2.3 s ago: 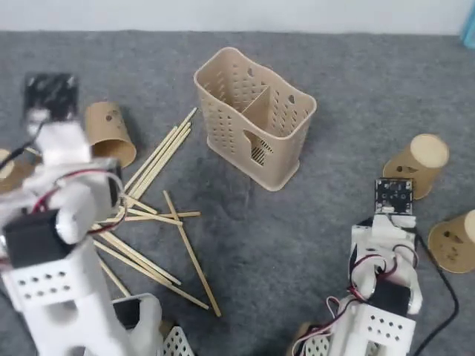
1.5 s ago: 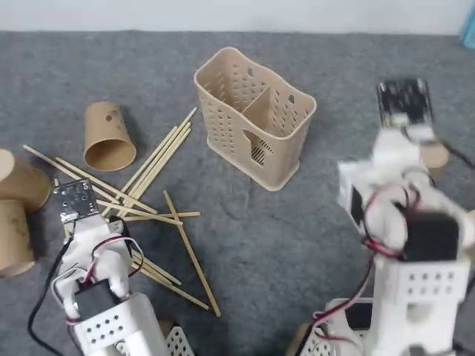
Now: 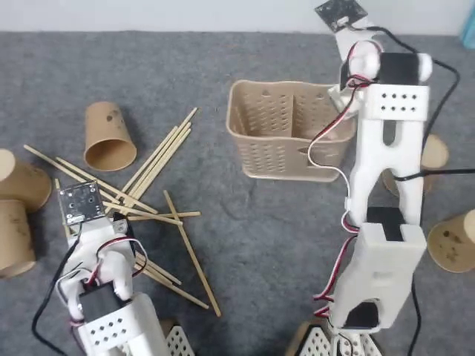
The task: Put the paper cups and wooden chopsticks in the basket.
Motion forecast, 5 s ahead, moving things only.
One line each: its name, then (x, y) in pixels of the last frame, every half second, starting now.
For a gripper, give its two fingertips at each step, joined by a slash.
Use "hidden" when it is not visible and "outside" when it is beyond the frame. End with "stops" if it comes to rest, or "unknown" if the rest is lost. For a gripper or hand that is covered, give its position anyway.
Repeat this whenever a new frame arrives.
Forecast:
beige plastic basket: (291, 130) (302, 128) stops
brown paper cup: (10, 238) (10, 238) (10, 238) (10, 238) (10, 238) (10, 238) (10, 238) (8, 237) (6, 248) (4, 266) (6, 281)
left gripper: (111, 217)/(120, 214) (111, 217)/(120, 214) (111, 217)/(120, 214) (43, 234)/(50, 225) (16, 245)/(29, 227) (1, 251)/(18, 225) outside (1, 251)/(3, 210) outside outside outside
right gripper: (353, 111)/(341, 116) (364, 108)/(346, 111) (373, 90)/(350, 90) (266, 159)/(251, 172) (274, 222)/(262, 234) (300, 256)/(289, 266) (315, 263)/(305, 271) stops

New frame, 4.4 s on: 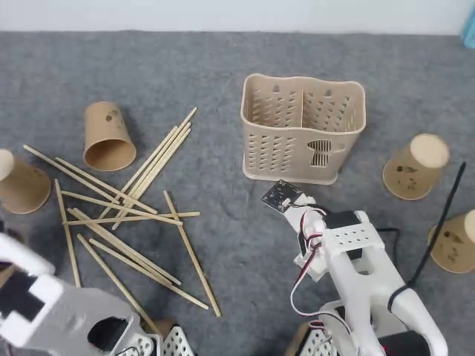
brown paper cup: (4, 261) (3, 283) (15, 276) (19, 273) (24, 258) (31, 237) (87, 131) (213, 101) (340, 71) (335, 103) (331, 117)
left gripper: outside outside outside outside (4, 252)/(2, 258) (15, 231)/(10, 238) (59, 141)/(62, 149) (186, 102)/(184, 107) (312, 62)/(306, 65) (319, 94)/(313, 98) (303, 99)/(312, 101)

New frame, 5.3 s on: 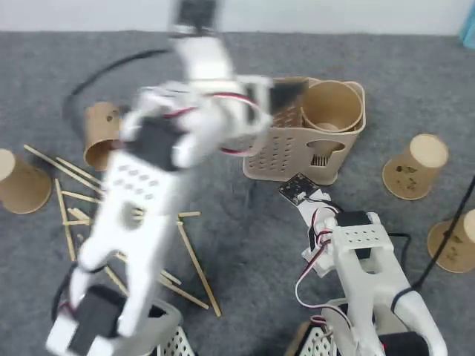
brown paper cup: (108, 137) (108, 137) (108, 137) (108, 137) (108, 137) (108, 136) (105, 133) (90, 126) (60, 124) (46, 104) (133, 69)
left gripper: (276, 86)/(307, 85) (125, 95)/(162, 85) (101, 141)/(148, 126) (105, 160)/(147, 141) (104, 155)/(144, 136) (104, 143)/(140, 118) (101, 130)/(132, 105) (92, 116)/(105, 106) (72, 116)/(82, 112) (63, 107)/(74, 108) (154, 86)/(165, 90)

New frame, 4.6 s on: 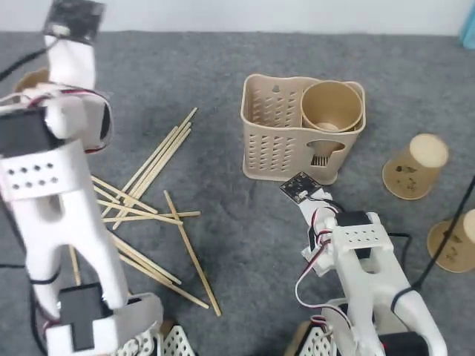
brown paper cup: (45, 99) (155, 61) (232, 59) (287, 80) (332, 99) (332, 108) stops
brown paper cup: hidden (20, 182) (20, 182) (20, 182) (20, 182) (20, 182) (20, 182) (20, 182) (21, 184) (28, 183) (44, 172)
left gripper: (62, 104)/(73, 107) (177, 82)/(188, 86) (249, 84)/(259, 90) (292, 103)/(299, 111) (323, 117)/(330, 127) (293, 100)/(314, 111) (178, 68)/(210, 64) (0, 78)/(15, 65) outside (15, 158)/(34, 148) (30, 149)/(69, 146)

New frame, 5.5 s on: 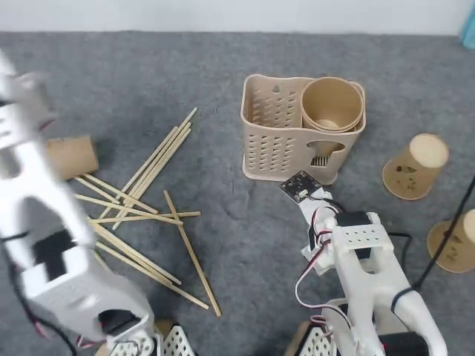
brown paper cup: (65, 159) (63, 133) (69, 118) (81, 110) (109, 108) (122, 104) stops
left gripper: (7, 130)/(39, 125) outside (46, 110)/(56, 93) (59, 103)/(62, 93) (96, 90)/(102, 83) (123, 85)/(133, 79) (104, 78)/(131, 65) (104, 85)/(134, 77) (110, 93)/(139, 93) (114, 92)/(141, 92) (125, 96)/(146, 95)

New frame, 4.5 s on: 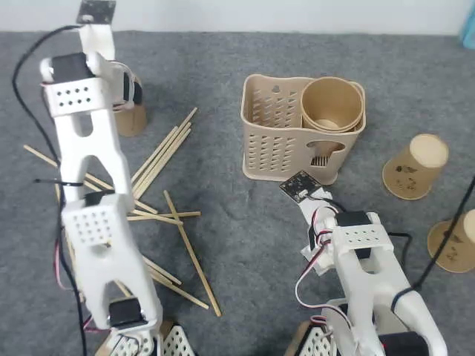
brown paper cup: (122, 104) (122, 104) (122, 95) (122, 87) (139, 81) (225, 85) (310, 88) (324, 90) (324, 90) (337, 93) (332, 105)
left gripper: (113, 92)/(141, 92) (125, 96)/(145, 95) (131, 93)/(147, 93) (136, 89)/(149, 92) (155, 88)/(163, 92) (223, 95)/(228, 102) (292, 102)/(293, 112) (304, 105)/(304, 115) (302, 96)/(308, 108) (300, 51)/(328, 67) (275, 13)/(307, 24)

